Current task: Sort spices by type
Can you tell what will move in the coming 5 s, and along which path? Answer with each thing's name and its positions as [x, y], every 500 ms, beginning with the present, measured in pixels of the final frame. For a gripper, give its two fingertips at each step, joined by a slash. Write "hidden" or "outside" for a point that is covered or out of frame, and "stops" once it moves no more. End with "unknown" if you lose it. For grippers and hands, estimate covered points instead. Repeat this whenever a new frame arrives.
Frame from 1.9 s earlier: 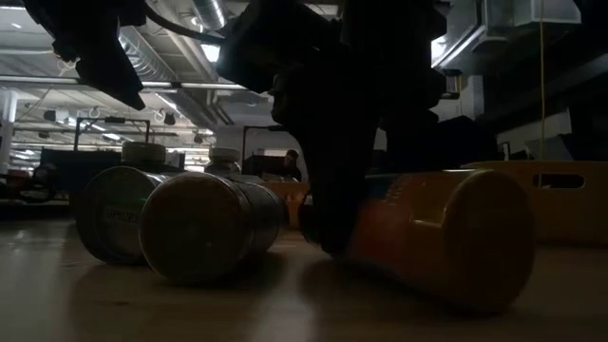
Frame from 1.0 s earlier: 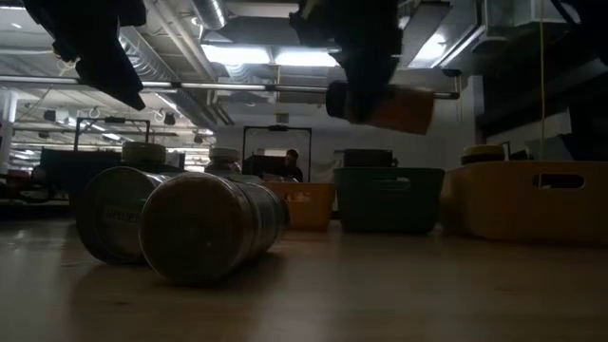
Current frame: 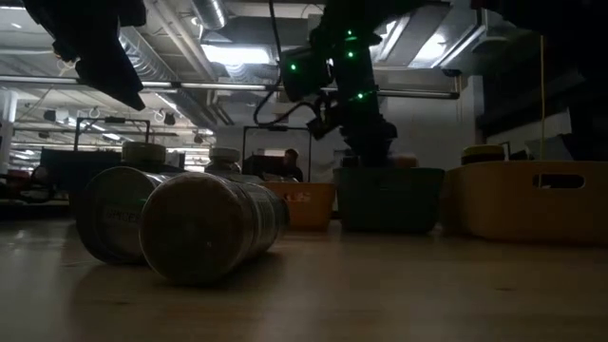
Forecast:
orange spice bottle: [378, 169] [382, 185] [382, 187] [382, 189] [382, 190] [382, 190] [382, 190] [382, 190] [382, 190] hidden [382, 190]
brown spice bottle: [214, 226] [214, 226] [214, 226] [214, 226] [214, 226] [214, 226] [214, 226] [214, 226] [271, 228] [337, 179] [347, 101]
robot's right gripper: [377, 179]/[372, 171] [381, 187]/[374, 178] [376, 187]/[371, 176] [378, 161]/[378, 154] [315, 115]/[349, 133] [271, 75]/[339, 103] [216, 143]/[298, 175] [209, 168]/[290, 198] [217, 234]/[294, 255] [286, 207]/[327, 213] [334, 117]/[351, 117]

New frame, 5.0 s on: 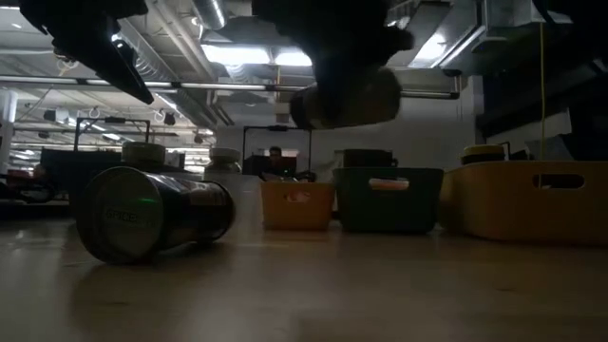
brown spice bottle: [347, 101] [328, 124] [376, 128] [391, 155] [382, 159] [386, 182] stops
robot's left gripper: [154, 99]/[141, 89] [154, 100]/[141, 90] [153, 100]/[142, 89] [159, 93]/[154, 75] [159, 96]/[157, 77] [166, 112]/[164, 97] [165, 79]/[133, 45] [133, 94]/[54, 56] [151, 121]/[78, 100] [152, 158]/[160, 106] [159, 169]/[186, 120]
robot's right gripper: [334, 117]/[351, 117] [328, 133]/[334, 131] [377, 137]/[378, 133] [397, 165]/[395, 159] [387, 170]/[386, 160] [393, 167]/[390, 155] [345, 109]/[349, 105] [280, 108]/[290, 109] [270, 145]/[275, 142] [282, 136]/[287, 135] [296, 106]/[300, 104]

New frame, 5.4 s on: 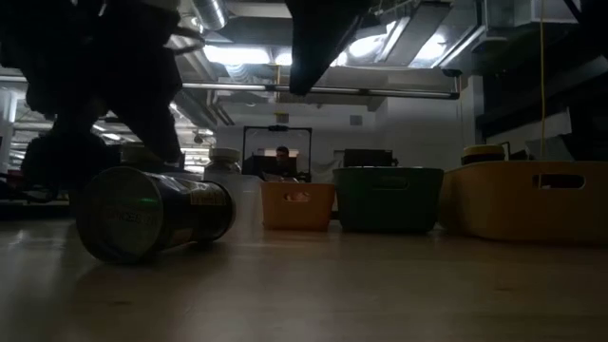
dark metal spice can: [154, 214] [154, 214] [155, 215] [171, 214] [244, 173] [318, 98] [361, 44] [372, 26] [374, 26] hidden hidden
robot's left gripper: [142, 207]/[175, 158] [146, 219]/[184, 167] [146, 254]/[188, 202] [156, 245]/[170, 219] [220, 211]/[229, 182] [319, 113]/[324, 73] [359, 64]/[364, 29] [370, 41]/[374, 7] [368, 41]/[373, 9] [338, 11]/outside outside
robot's right gripper: [297, 93]/[302, 92] [298, 88]/[302, 87] [297, 88]/[301, 87] [330, 94]/[331, 92] outside outside outside [409, 10]/[420, 26] [405, 53]/[418, 71] outside outside

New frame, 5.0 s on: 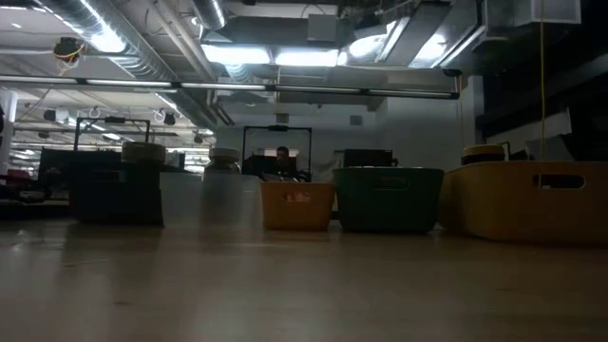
dark metal spice can: hidden hidden hidden hidden hidden hidden hidden hidden [393, 19] [448, 101] [474, 131]
robot's left gripper: outside outside outside outside outside outside outside outside outside [160, 3]/outside [161, 53]/[159, 33]
robot's right gripper: outside outside outside outside outside outside outside outside outside/[390, 6] [429, 92]/[442, 90] [458, 130]/[473, 127]

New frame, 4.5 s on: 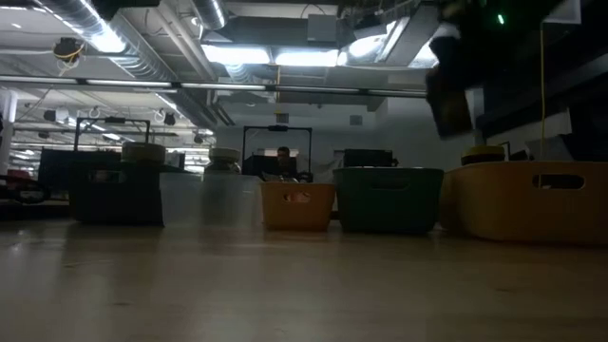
dark metal spice can: [448, 101] [474, 131] [489, 147] [493, 168] [494, 180] [495, 179] [497, 177] [498, 177] [503, 178] stops
yellow plastic bin: [532, 202] [532, 202] [532, 202] [526, 202] [520, 202] stops
robot's left gripper: [160, 3]/outside [161, 53]/[159, 33] [162, 64]/[161, 45] [162, 65]/[161, 45] [162, 65]/[161, 45] [162, 65]/[161, 45] [162, 65]/[161, 45] [162, 65]/[161, 45] [163, 63]/[161, 42] [133, 55]/[126, 34] [160, 90]/[155, 76]
robot's right gripper: [429, 92]/[442, 90] [458, 130]/[473, 127] [479, 143]/[493, 138] [470, 168]/[486, 165] [467, 168]/[485, 165] [466, 168]/[486, 165] [464, 167]/[481, 163] [465, 168]/[482, 165] [467, 172]/[484, 169] [474, 177]/[490, 175] [477, 180]/[493, 179]

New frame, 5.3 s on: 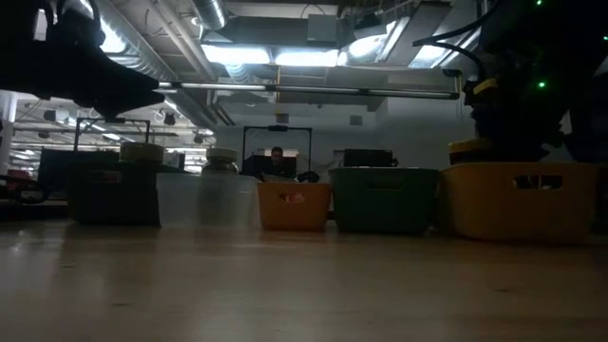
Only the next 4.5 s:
spice jar with yellow lid: [474, 182] [474, 182] [474, 182] [477, 182] [482, 182] [486, 182] stops
robot's right gripper: [478, 181]/[494, 180] [478, 181]/[494, 180] [475, 180]/[491, 179] [478, 182]/[493, 180] [479, 182]/[499, 178] [496, 171]/[513, 171] [502, 137]/[511, 149] [491, 74]/[489, 103] outside/[451, 31] outside/[430, 39]

